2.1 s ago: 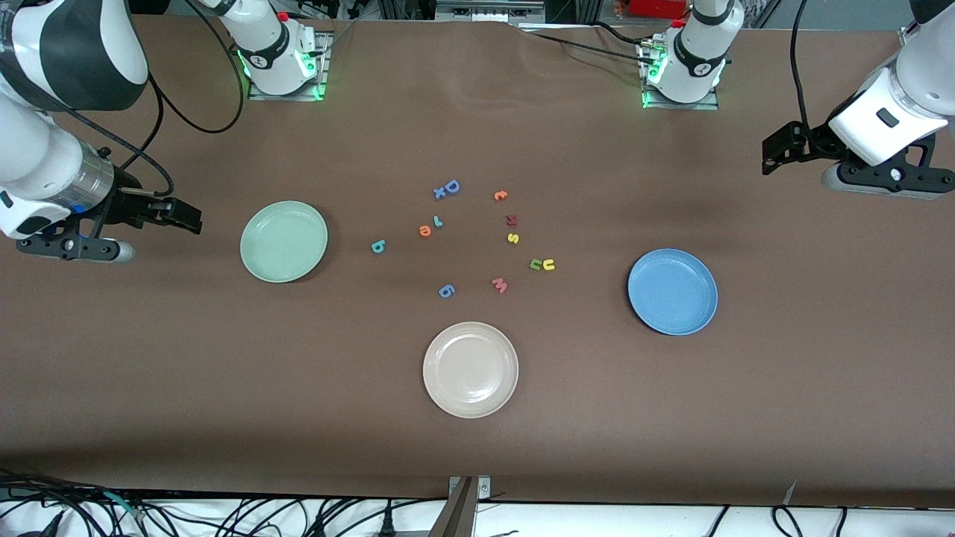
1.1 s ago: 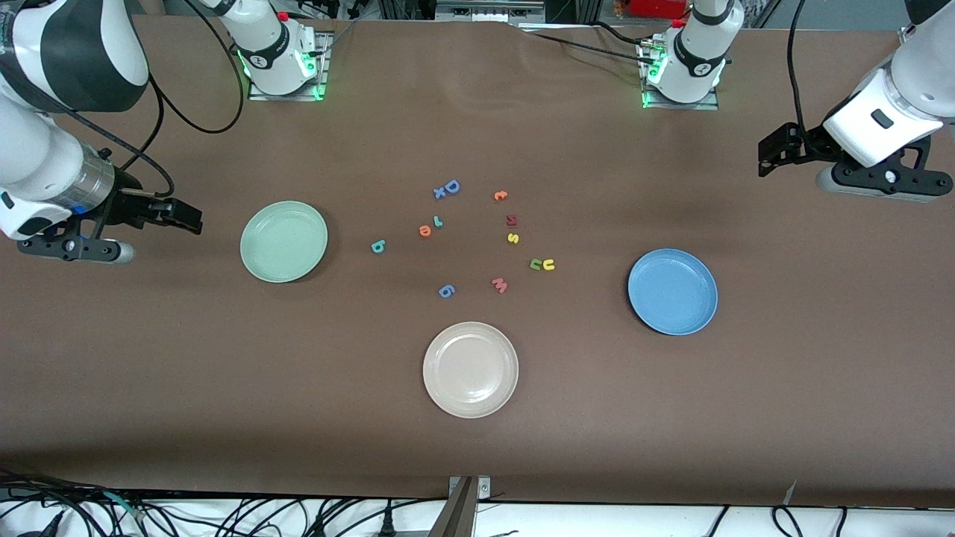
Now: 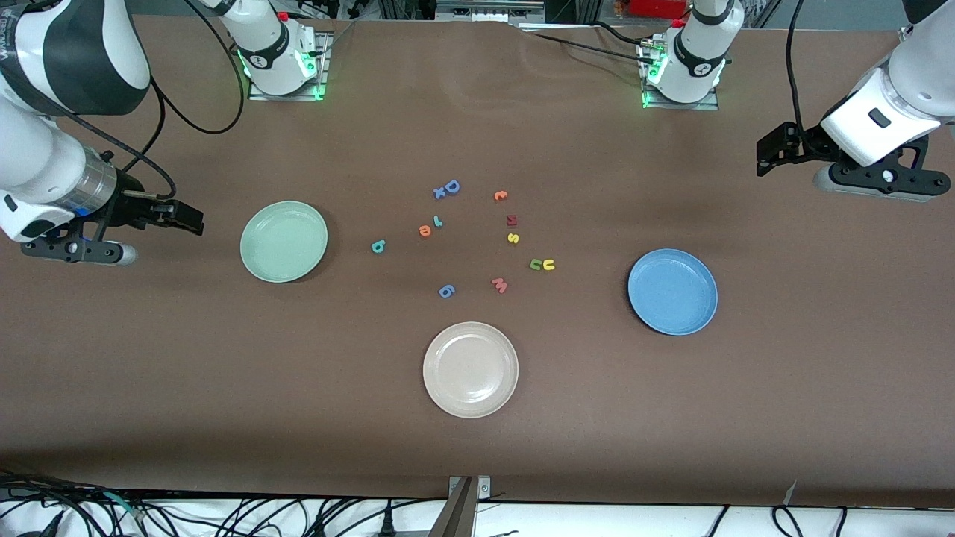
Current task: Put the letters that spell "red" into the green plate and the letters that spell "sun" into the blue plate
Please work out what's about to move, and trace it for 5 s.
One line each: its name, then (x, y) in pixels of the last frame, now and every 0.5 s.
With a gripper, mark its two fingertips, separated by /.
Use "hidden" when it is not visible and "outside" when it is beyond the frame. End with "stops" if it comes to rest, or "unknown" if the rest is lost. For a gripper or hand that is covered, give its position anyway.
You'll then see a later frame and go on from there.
robot's right gripper: (147, 226)/(200, 231) (148, 226)/(200, 231) (148, 226)/(200, 231) (149, 226)/(200, 231) (148, 226)/(200, 231) (149, 226)/(201, 231) (150, 227)/(202, 232) (152, 228)/(203, 233) (154, 229)/(205, 234) (162, 230)/(213, 234) (221, 234)/(269, 240)

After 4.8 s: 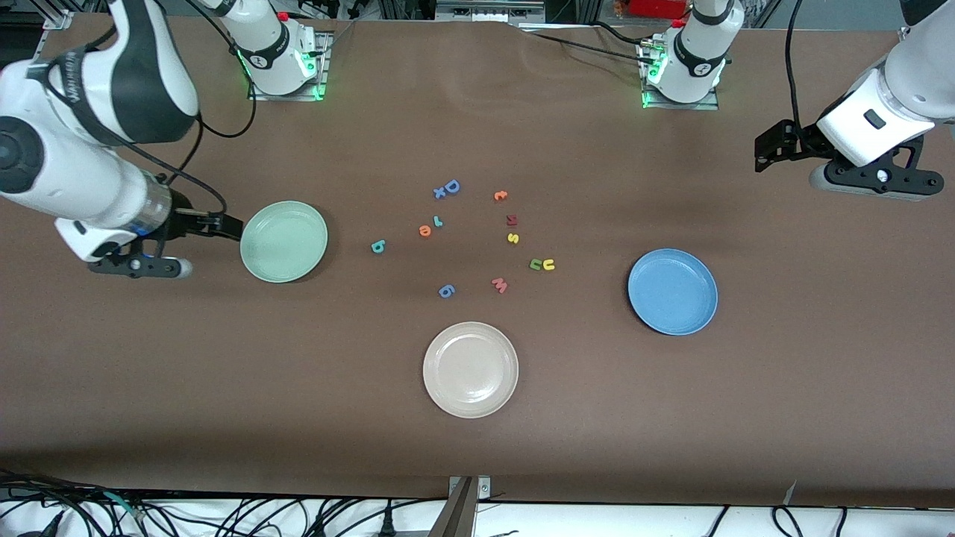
robot's left gripper: (758, 166)/(818, 174) (740, 161)/(795, 171) (706, 174)/(756, 184) (619, 224)/(664, 234) (565, 231)/(606, 240) (553, 227)/(592, 242) (554, 235)/(587, 257) (554, 240)/(581, 268) (547, 246)/(565, 278) (546, 247)/(558, 277) (546, 253)/(556, 278)
robot's right gripper: (187, 233)/(237, 236) (267, 238)/(313, 248) (330, 249)/(370, 261) (360, 258)/(396, 268) (358, 250)/(393, 261) (364, 245)/(394, 256) (368, 245)/(391, 254) stops

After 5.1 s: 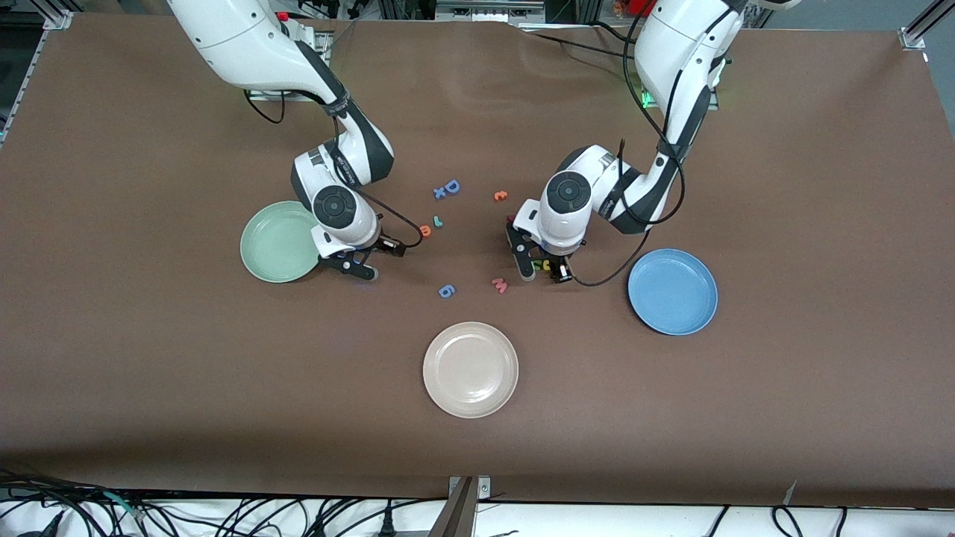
yellow letter u: (549, 264) (549, 262) (596, 273) (658, 289) stops
robot's left gripper: (547, 256)/(554, 276) (550, 258)/(553, 268) (594, 262)/(598, 272) (665, 283)/(670, 293) (655, 283)/(658, 294) (658, 267)/(668, 304) (609, 241)/(631, 276) (564, 225)/(596, 250) (516, 214)/(551, 230) (500, 222)/(535, 235) (497, 226)/(530, 236)
robot's right gripper: (369, 241)/(386, 247) (370, 241)/(384, 247) (370, 241)/(382, 246) (370, 241)/(382, 246) (370, 241)/(381, 245) (368, 240)/(380, 244) (367, 239)/(379, 243) (363, 237)/(374, 241) (361, 237)/(372, 241) (358, 235)/(370, 240) (328, 236)/(340, 240)

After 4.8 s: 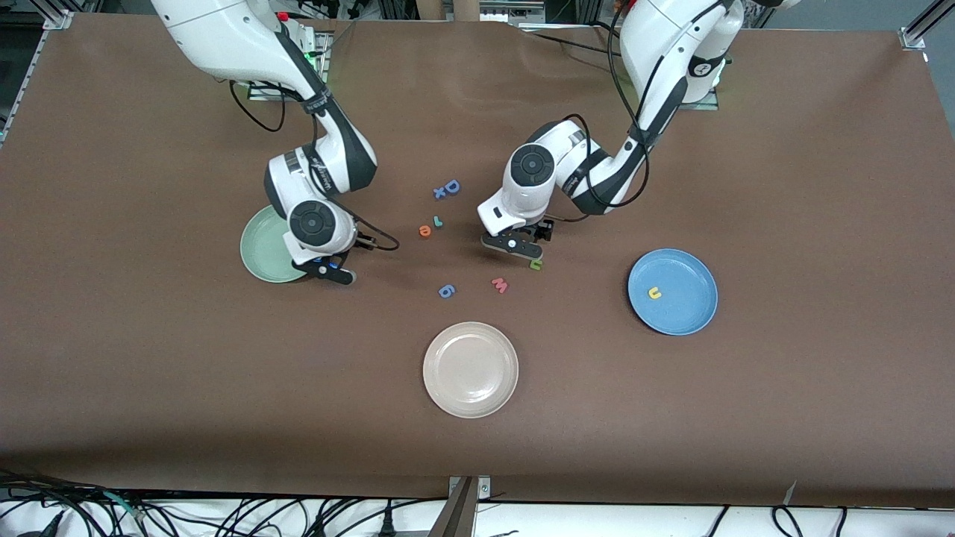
robot's left gripper: (498, 227)/(533, 237) (497, 226)/(527, 234) (500, 234)/(521, 240) (506, 237)/(516, 240) (513, 235)/(523, 238) (557, 254)/(568, 258) (607, 262)/(617, 268) (650, 269)/(660, 276) (663, 272)/(672, 278) (644, 263)/(673, 287) (608, 254)/(641, 280)
robot's right gripper: (343, 235)/(355, 240) (288, 238)/(302, 241) (254, 242)/(270, 244) (252, 242)/(278, 245) (291, 235)/(329, 244) (359, 228)/(394, 245) (407, 221)/(438, 240) (411, 220)/(436, 236) (417, 224)/(433, 234) stops

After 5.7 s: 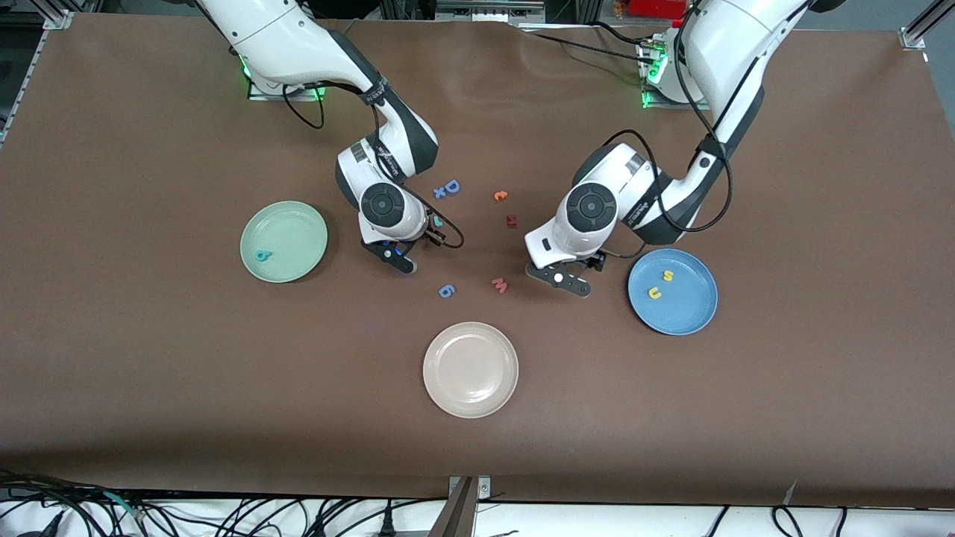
robot's left gripper: (545, 248)/(583, 263) (522, 255)/(559, 266) (517, 255)/(552, 264) (523, 258)/(544, 263) (531, 263)/(541, 265) (571, 267)/(583, 270) (633, 276)/(644, 281) (680, 295)/(689, 303) (676, 299)/(687, 308) (672, 290)/(703, 318) (672, 262)/(709, 293)
robot's right gripper: (419, 227)/(429, 233) (400, 228)/(411, 234) (330, 233)/(342, 237) (280, 236)/(293, 237) (278, 237)/(293, 239) (278, 235)/(308, 239) (349, 222)/(384, 234) (403, 218)/(440, 224) (418, 224)/(452, 224) (414, 226)/(448, 224) (422, 223)/(447, 222)

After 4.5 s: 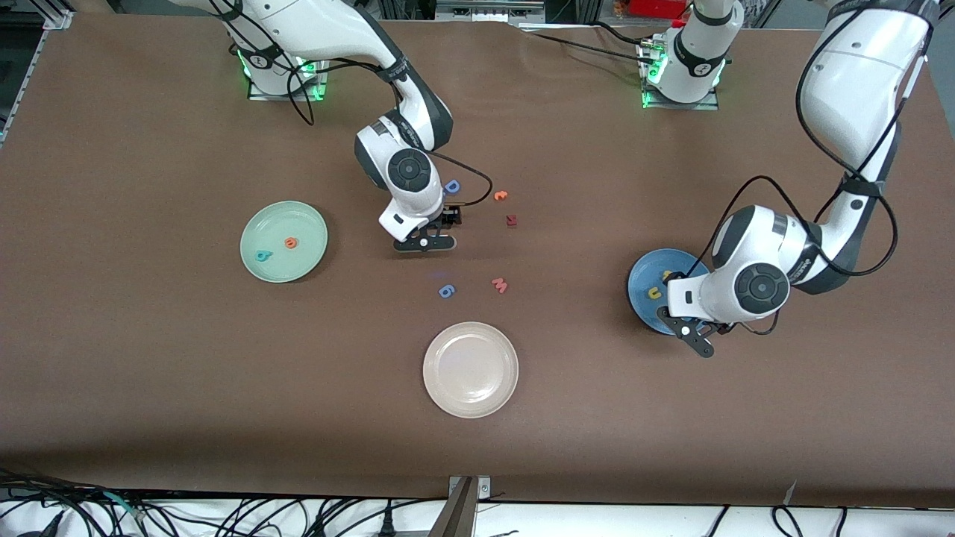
robot's left gripper: (672, 290)/(704, 318) (673, 260)/(710, 290) (722, 224)/(772, 252) (783, 202)/(840, 224) (789, 210)/(849, 221) (803, 206)/(865, 211) (777, 189)/(838, 194) (785, 188)/(845, 192) stops
robot's right gripper: (414, 226)/(448, 224) (423, 223)/(447, 221) (430, 223)/(443, 222) (433, 223)/(440, 222) (423, 227)/(431, 227) (367, 235)/(375, 235) (283, 240)/(292, 239) (260, 233)/(268, 232) (266, 234)/(278, 233) (229, 241)/(265, 237) (177, 238)/(224, 235)

